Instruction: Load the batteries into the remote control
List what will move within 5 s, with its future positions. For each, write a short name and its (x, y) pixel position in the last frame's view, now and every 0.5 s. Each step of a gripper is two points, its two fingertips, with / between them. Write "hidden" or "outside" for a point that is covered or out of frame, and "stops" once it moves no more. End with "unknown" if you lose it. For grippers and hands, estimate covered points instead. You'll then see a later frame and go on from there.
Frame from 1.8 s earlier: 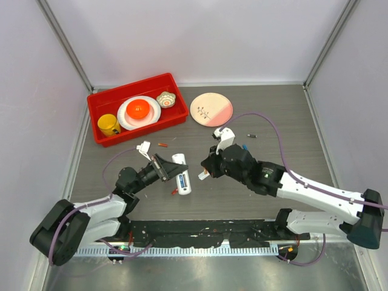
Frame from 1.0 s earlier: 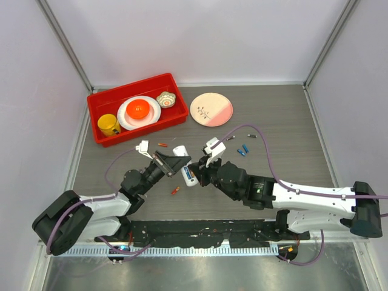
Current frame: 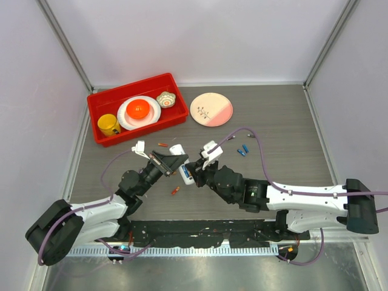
robot's right gripper: (188, 163)/(189, 163) (186, 166)/(187, 166) (183, 169)/(189, 166) (182, 170)/(194, 163) (186, 163)/(204, 153) (195, 158)/(206, 159) (189, 162)/(197, 164) (188, 164)/(195, 167) (187, 164)/(193, 167) (187, 163)/(191, 165) (186, 164)/(189, 165)

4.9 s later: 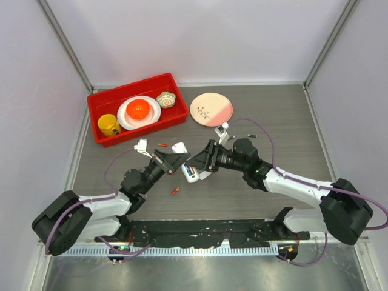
white remote control: (186, 162) (186, 161) (186, 161) (186, 160) (186, 159) (188, 162) (188, 162) (189, 162) (188, 163) (181, 164) (163, 174)
orange battery: (191, 169) (192, 168) (192, 169) (192, 167) (191, 165) (193, 168) (193, 169) (193, 169) (193, 170) (186, 171) (169, 180)
robot's left gripper: (188, 153)/(189, 152) (188, 151)/(189, 150) (189, 151)/(189, 150) (188, 149)/(188, 149) (188, 149)/(188, 149) (191, 153)/(191, 152) (192, 153)/(192, 153) (192, 153)/(192, 153) (192, 153)/(193, 152) (184, 154)/(184, 154) (165, 163)/(165, 164)
robot's right gripper: (186, 164)/(190, 165) (185, 165)/(188, 166) (186, 166)/(188, 166) (186, 167)/(190, 169) (189, 159)/(193, 161) (191, 166)/(194, 167) (190, 166)/(195, 167) (188, 168)/(191, 169) (187, 169)/(192, 170) (204, 160)/(215, 160) (208, 179)/(212, 178)

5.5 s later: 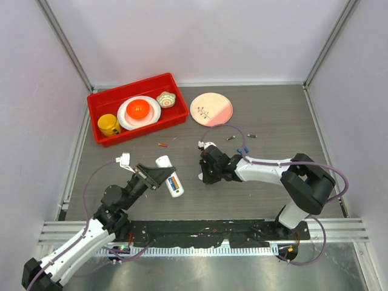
white remote control: (170, 176) (170, 176) (172, 176) (172, 175) (173, 176) (176, 174) (182, 167) (188, 164) stops
orange battery: (175, 182) (175, 182) (177, 182) (177, 182) (177, 182) (181, 180) (187, 173) (193, 169) hidden hidden hidden
white battery cover: (205, 174) hidden (209, 165) hidden (206, 164) (208, 160) (210, 155) (201, 168) (194, 171) stops
robot's left gripper: (173, 167)/(174, 167) (173, 167)/(174, 167) (176, 167)/(177, 167) (176, 166)/(177, 166) (176, 166)/(176, 166) (178, 167)/(179, 166) (185, 157)/(186, 156) (191, 156)/(192, 155) stops
robot's right gripper: (204, 181)/(206, 180) (199, 171)/(202, 170) (195, 171)/(206, 166) (203, 170)/(215, 165) (205, 170)/(214, 165) (209, 170)/(215, 167) (212, 164)/(218, 161) (203, 175)/(209, 172) (197, 179)/(203, 176) (195, 177)/(201, 174) (195, 176)/(201, 172)

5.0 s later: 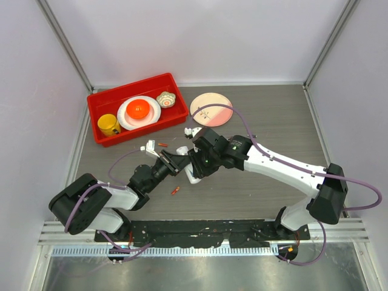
robot's right gripper: (195, 176)/(201, 172) (195, 175)/(201, 171) (194, 175)/(200, 171) (194, 175)/(200, 172) (194, 175)/(200, 172) (193, 175)/(199, 172) (192, 174)/(198, 172) (188, 172)/(196, 169) (189, 172)/(196, 169) (191, 170)/(199, 166) (188, 172)/(201, 167)

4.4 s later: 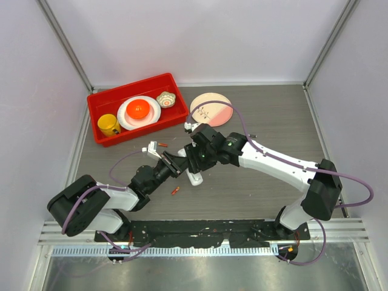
robot's left gripper: (193, 159)/(195, 158) (194, 158)/(195, 157) (198, 160)/(199, 159) (199, 159)/(199, 158) (198, 158)/(199, 156) (200, 157)/(200, 156) (199, 157)/(200, 155) (199, 157)/(200, 156) (199, 156)/(199, 155) (199, 154)/(199, 153) (202, 156)/(202, 155)
robot's right gripper: (191, 170)/(199, 166) (189, 172)/(201, 166) (185, 161)/(200, 155) (203, 163)/(214, 163) (199, 169)/(205, 169) (197, 169)/(201, 169) (197, 170)/(200, 171) (197, 172)/(199, 172) (197, 171)/(198, 172) (195, 168)/(197, 170) (194, 165)/(196, 167)

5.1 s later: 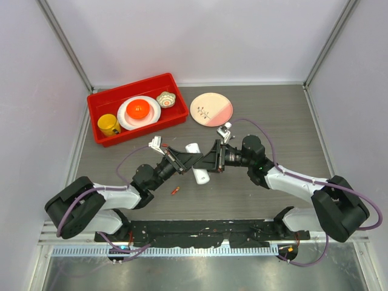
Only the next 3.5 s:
white remote control: (198, 164) (198, 165) (197, 167) (207, 150) (227, 154) (230, 162) (225, 165) (223, 167)
white battery cover: (201, 172) (201, 173) (200, 175) (210, 157) hidden hidden hidden hidden
robot's left gripper: (202, 155)/(202, 154) (202, 156)/(203, 155) (203, 157)/(203, 156) (189, 147)/(189, 143) (169, 155)/(170, 153) (168, 162)/(173, 159) (169, 164)/(175, 161) (165, 168)/(175, 162)
robot's right gripper: (194, 165)/(196, 168) (198, 172)/(199, 174) (197, 174)/(198, 175) (200, 166)/(204, 166) (239, 164)/(245, 162) (234, 172)/(238, 169) (225, 176)/(234, 170) (214, 166)/(227, 161)

